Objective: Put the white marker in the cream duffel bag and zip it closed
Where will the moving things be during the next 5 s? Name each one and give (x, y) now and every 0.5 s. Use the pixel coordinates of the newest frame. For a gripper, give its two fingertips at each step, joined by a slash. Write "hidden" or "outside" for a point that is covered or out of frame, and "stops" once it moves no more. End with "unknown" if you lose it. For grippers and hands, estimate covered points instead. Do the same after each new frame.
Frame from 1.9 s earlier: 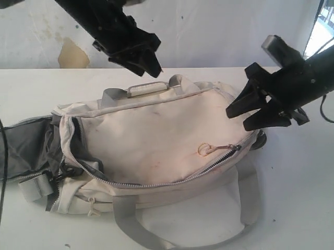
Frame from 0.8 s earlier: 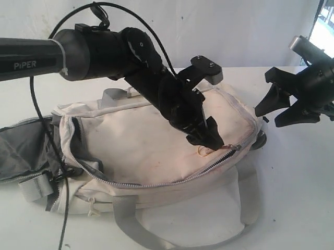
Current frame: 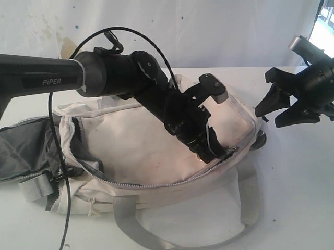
cream duffel bag: (142, 148) (142, 148) (142, 148) (141, 148) (142, 147) (146, 146) (152, 144) (158, 143) stops
robot's left gripper: (219, 146)/(224, 154) (216, 155)/(217, 155) (226, 153)/(227, 153) (217, 170)/(217, 171) (189, 151)/(190, 152) (130, 158)/(130, 159) (75, 133)/(75, 133) (66, 128)/(66, 128) (93, 138)/(93, 138) (101, 171)/(119, 180) (106, 179)/(131, 186)
robot's right gripper: (255, 114)/(273, 124) (250, 117)/(269, 127) (234, 124)/(254, 135) (244, 128)/(246, 129) (249, 127)/(251, 128) (267, 125)/(269, 126) (270, 125)/(272, 127) (277, 124)/(279, 125) (277, 124)/(279, 125) (269, 122)/(286, 127) (275, 103)/(292, 108)

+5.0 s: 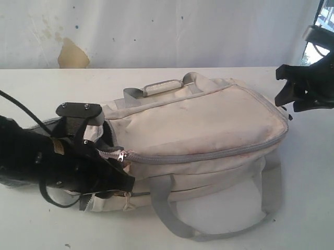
robot's left gripper: (106, 179)/(131, 186) (114, 180)/(138, 182) (125, 183)/(126, 183) (130, 180)/(132, 180) (80, 123)/(115, 112) (100, 133)/(129, 115) (107, 137)/(133, 117) (106, 144)/(131, 125) (117, 136)/(122, 132) (121, 135)/(122, 135) (122, 126)/(123, 126)
robot's right gripper: (275, 103)/(292, 108) (279, 92)/(297, 97) (258, 96)/(275, 97) (234, 106)/(250, 103) (234, 110)/(250, 107) (215, 119)/(229, 111) (216, 120)/(229, 112) (216, 122)/(229, 112) (205, 133)/(214, 121) (198, 131)/(206, 117) (184, 136)/(191, 121)

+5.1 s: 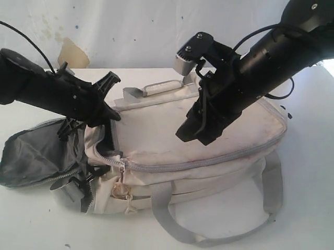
cream duffel bag: (157, 144) (152, 144) (144, 134) (139, 132) (132, 134) (130, 135) (135, 139) (133, 138) stops
robot's left gripper: (119, 120)/(119, 119) (114, 100)/(114, 99) (112, 73)/(112, 72) (109, 72)/(109, 71) (97, 73)/(97, 72) (88, 81)/(90, 74) (81, 80)/(89, 52) (72, 90)/(90, 80) (99, 124)/(113, 121) (123, 150)/(139, 152) (126, 149)/(143, 150)
robot's right gripper: (179, 137)/(189, 119) (159, 151)/(170, 125) (139, 159)/(152, 127) (137, 151)/(140, 145) (161, 140)/(162, 138) (170, 141)/(171, 140) (177, 155)/(178, 153) (169, 142)/(171, 141) (166, 134)/(168, 133) stops

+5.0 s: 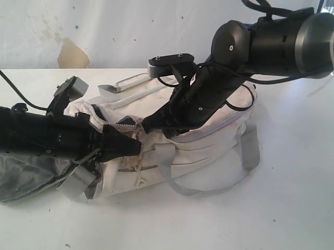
robot's left gripper: (126, 149)/(143, 150) (134, 159)/(149, 159) (140, 152)/(155, 153) (156, 152)/(157, 152) (127, 133)/(128, 132) (123, 122)/(123, 120) (83, 102)/(83, 100) (53, 83)/(54, 81) (45, 70)/(48, 66) (18, 63)/(30, 59) outside
robot's right gripper: (165, 134)/(167, 134) (165, 135)/(166, 134) (165, 135)/(166, 135) (167, 137)/(169, 136) (175, 141)/(176, 140) (183, 142)/(185, 141) (179, 138)/(181, 137) (180, 133)/(181, 132) (175, 123)/(177, 122) (156, 126)/(186, 116) (216, 110)/(238, 110)

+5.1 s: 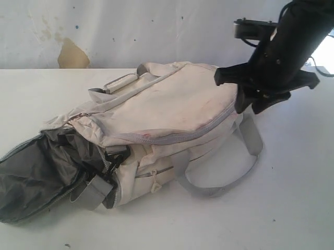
robot's right gripper: (235, 111)/(251, 111) (302, 130)/(302, 130) outside outside outside outside outside outside outside stops

